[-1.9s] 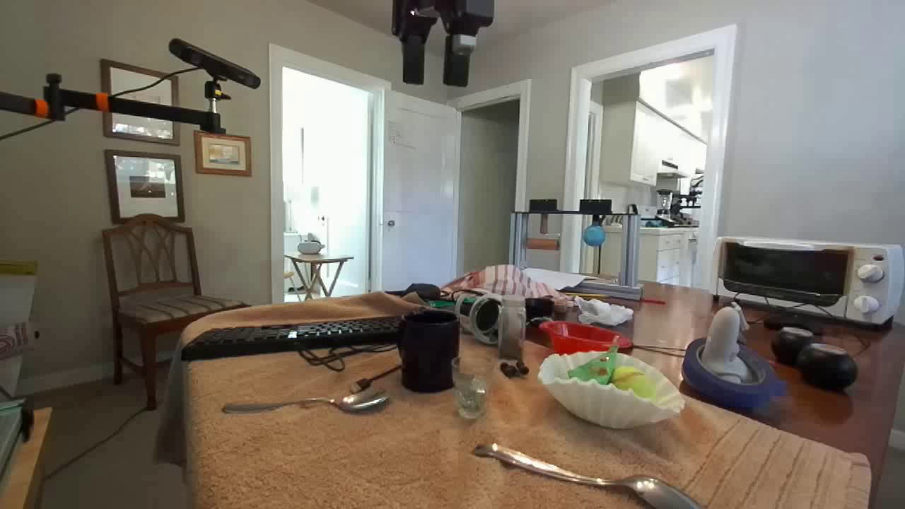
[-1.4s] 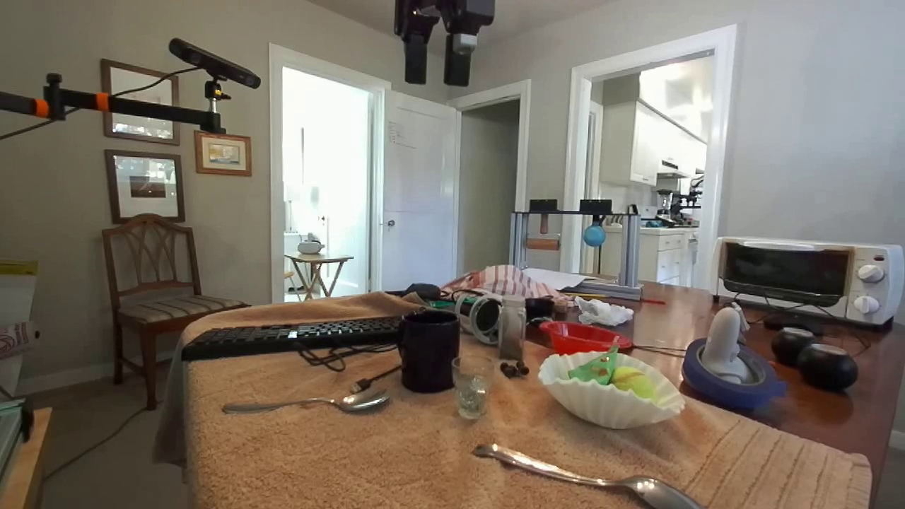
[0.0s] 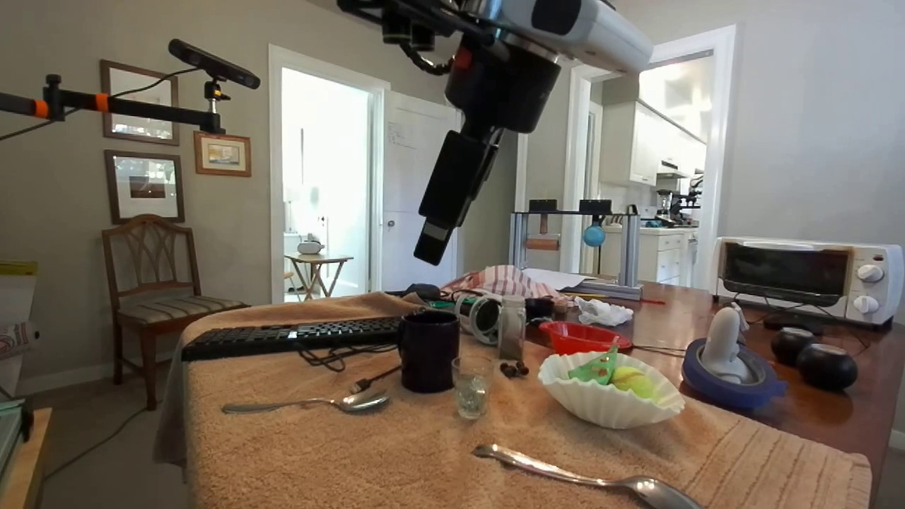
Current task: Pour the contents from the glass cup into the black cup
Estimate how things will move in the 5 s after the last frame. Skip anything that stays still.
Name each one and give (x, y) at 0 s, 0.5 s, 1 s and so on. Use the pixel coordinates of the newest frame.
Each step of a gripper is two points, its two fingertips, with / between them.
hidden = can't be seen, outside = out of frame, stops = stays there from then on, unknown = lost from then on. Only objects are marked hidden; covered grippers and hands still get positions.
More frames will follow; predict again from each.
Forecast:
gripper: (426, 260)/(449, 226) (405, 295)/(460, 267) (402, 324)/(467, 294) (438, 331)/(504, 307) (470, 380)/(535, 362) (458, 408)/(520, 392) (461, 420)/(521, 403) (459, 413)/(518, 397) (456, 411)/(512, 394) (451, 418)/(502, 396) (446, 421)/(490, 398)

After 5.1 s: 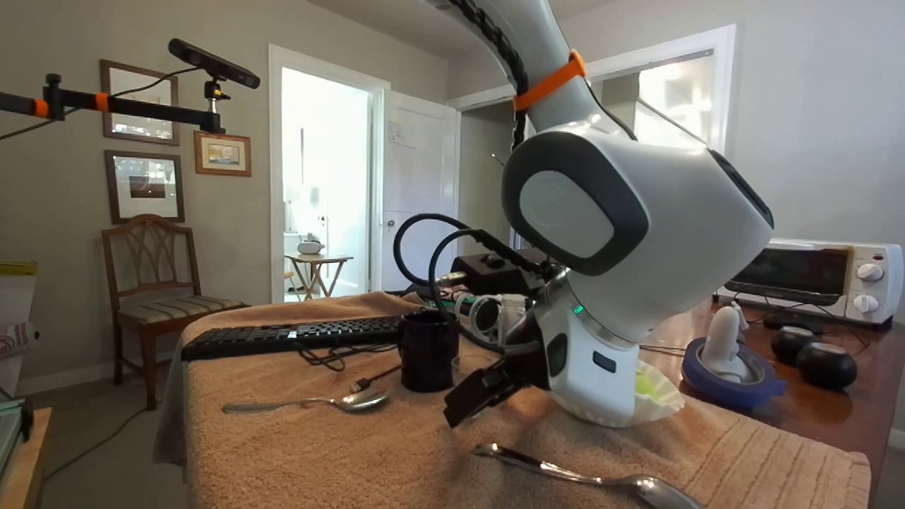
small clear glass cup: (471, 387) (471, 387) (471, 387) (471, 387) (471, 387) (471, 387) (471, 387) (472, 389) (472, 381) (472, 365) (471, 348)
gripper: (448, 422)/(495, 398) (448, 402)/(503, 377) (440, 397)/(495, 374) (442, 418)/(498, 395) (443, 421)/(498, 399) (442, 412)/(490, 392) (441, 413)/(487, 395) (447, 412)/(488, 396) (453, 409)/(479, 399) (454, 384)/(479, 374) (458, 373)/(482, 362)

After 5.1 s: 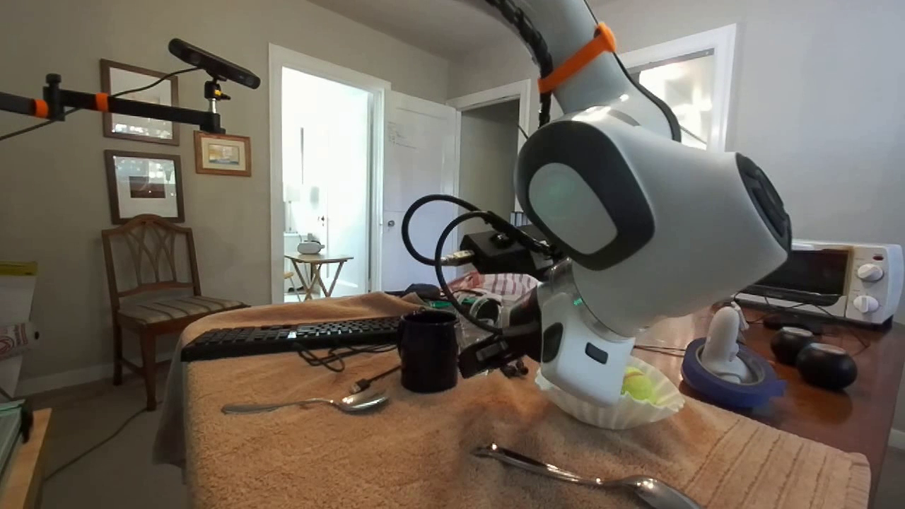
small clear glass cup: (471, 344) (463, 316) (458, 301) (460, 304) (459, 304) (457, 304) (455, 304) (457, 303) (459, 300) (456, 300) (446, 298)
gripper: (461, 372)/(485, 361) (459, 344)/(484, 335) (459, 326)/(484, 319) (461, 331)/(486, 324) (459, 332)/(481, 327) (465, 325)/(485, 321) (458, 322)/(476, 320) (468, 322)/(485, 321) (470, 315)/(485, 315) (470, 314)/(484, 315) (456, 310)/(471, 314)

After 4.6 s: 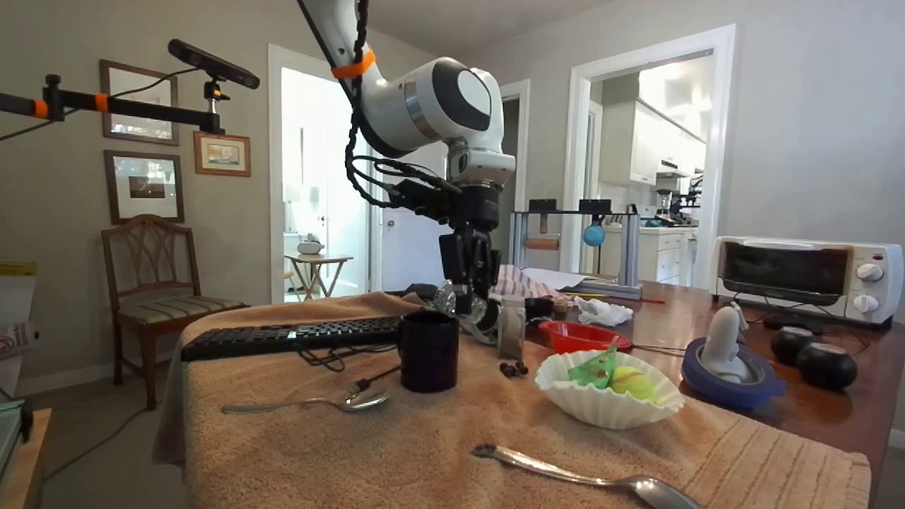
small clear glass cup: (455, 300) (443, 297) (451, 291) (459, 285) (459, 279) (478, 275) (485, 279) (487, 277) (490, 270) (494, 270) (498, 279)
gripper: (467, 314)/(481, 315) (455, 308)/(470, 313) (461, 283)/(477, 293) (471, 281)/(486, 293) (469, 271)/(483, 285) (484, 281)/(499, 288) (494, 293)/(509, 291) (486, 305)/(503, 294) (484, 280)/(502, 268) (483, 287)/(504, 277) (483, 292)/(510, 286)

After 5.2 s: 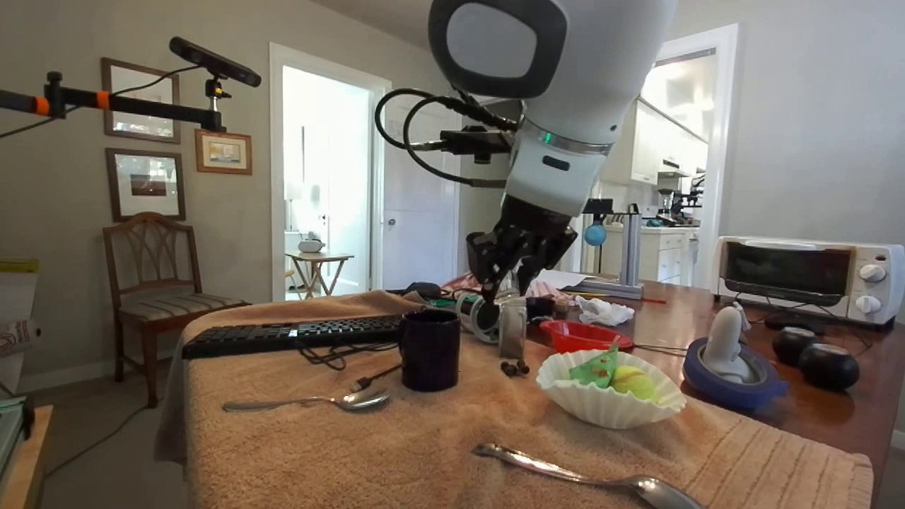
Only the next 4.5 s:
small clear glass cup: (499, 284) (491, 297) (482, 311) (477, 328) (479, 349) (483, 364) (486, 373) stops
white paper filter with green and yellow toys: (609, 389) (609, 389) (609, 389) (609, 389) (610, 389) (612, 389) (622, 389) (625, 389) stops
gripper: (485, 301)/(512, 294) (477, 332)/(501, 320) (470, 341)/(494, 328) (460, 352)/(486, 341) (468, 381)/(494, 371) (463, 384)/(488, 374) (465, 392)/(491, 383) (468, 394)/(493, 388) (460, 395)/(508, 386) (460, 379)/(507, 365)

